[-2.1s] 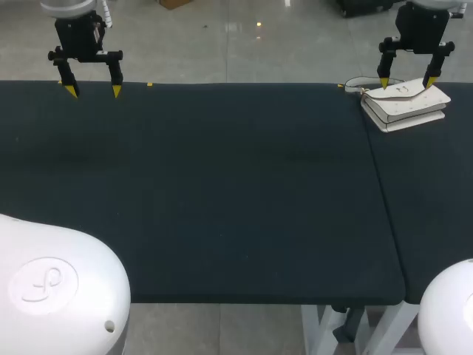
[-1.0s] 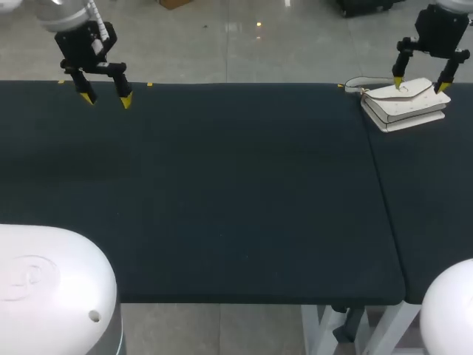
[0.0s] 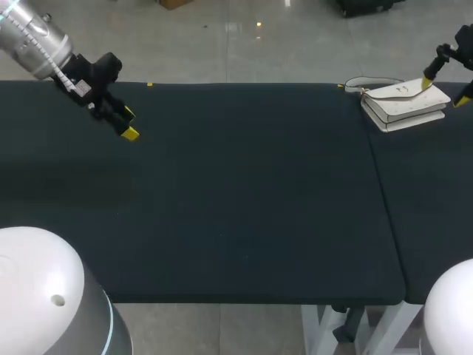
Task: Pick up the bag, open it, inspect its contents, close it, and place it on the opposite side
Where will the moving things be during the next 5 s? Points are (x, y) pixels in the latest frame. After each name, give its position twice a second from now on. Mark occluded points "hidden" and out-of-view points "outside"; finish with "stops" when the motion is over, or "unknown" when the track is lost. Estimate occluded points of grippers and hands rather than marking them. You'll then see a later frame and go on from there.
robot's left gripper: (131, 124) (139, 130) (143, 134) stops
robot's right gripper: (443, 95) (445, 100) (449, 100) (453, 92) (455, 89) (447, 89) (443, 91) (437, 96) (427, 96) (427, 93) (461, 82)

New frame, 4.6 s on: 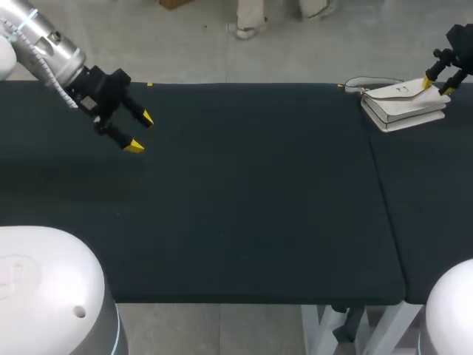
white handbag: (404, 104) (404, 104) (404, 104) (404, 104) (404, 104) (404, 104) (404, 104) (402, 104) (395, 106) (387, 112) (379, 116)
robot's right gripper: (435, 89) (461, 82) (458, 85) (453, 88) (451, 93) (455, 94) (446, 97) (441, 98) (439, 102) (434, 108) (420, 116)

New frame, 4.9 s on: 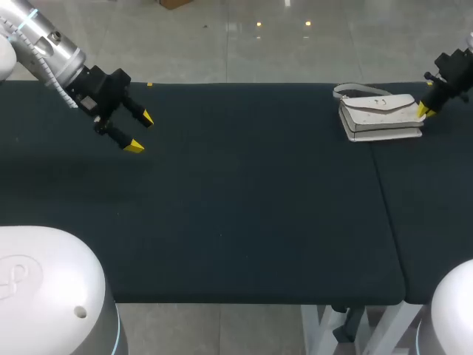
white handbag: (380, 116) (377, 118) (374, 119) (373, 120) (373, 120) (373, 120) (370, 121) (366, 122) (360, 124) (338, 131) (317, 139)
robot's right gripper: (423, 115) (418, 116) (424, 108) (424, 104) (417, 112) (411, 116) (409, 119) (401, 123) (401, 123) (371, 127) (356, 137)

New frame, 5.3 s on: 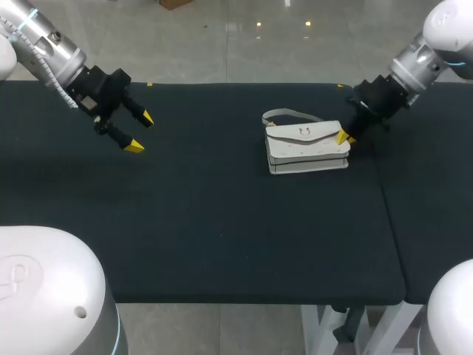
white handbag: (306, 146) (288, 149) (269, 152) (254, 155) (242, 161) (235, 163) (233, 167) stops
robot's left gripper: (143, 133) (143, 133) (143, 133) (143, 133) (143, 133) (143, 133) (143, 133) (143, 133) (143, 133) (143, 133) (159, 132)
robot's right gripper: (343, 142) (325, 146) (306, 152) (291, 152) (280, 160) (273, 161) (271, 169) (270, 166) (288, 156) (292, 144) (289, 143)

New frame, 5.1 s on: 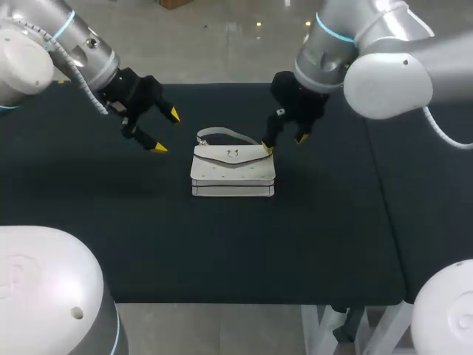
robot's left gripper: (167, 132) (178, 131) (183, 134) (188, 138) (195, 141) (199, 143) (201, 143) (205, 142) (207, 150) (207, 158) (211, 157)
robot's right gripper: (286, 142) (281, 145) (281, 156) (264, 170) (261, 177) (261, 175) (261, 174) (259, 176) (256, 180) stops

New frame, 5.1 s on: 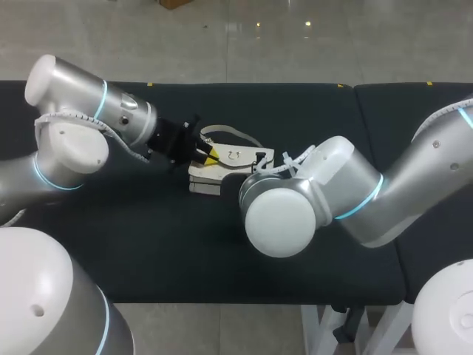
white handbag: (231, 168) (232, 165) (229, 164) (230, 165) (230, 165) (230, 163) (231, 161) (231, 158) (229, 150) (227, 145) (225, 141)
robot's left gripper: (213, 157) (216, 143) (214, 129) (214, 138) (221, 136) (229, 133) (231, 134) (230, 133) (231, 117) (227, 105) (227, 105)
robot's right gripper: (256, 180) (256, 179) (255, 180) (256, 180) (256, 180) (256, 180) (256, 180) (255, 180) (259, 172) (265, 159) (263, 146)

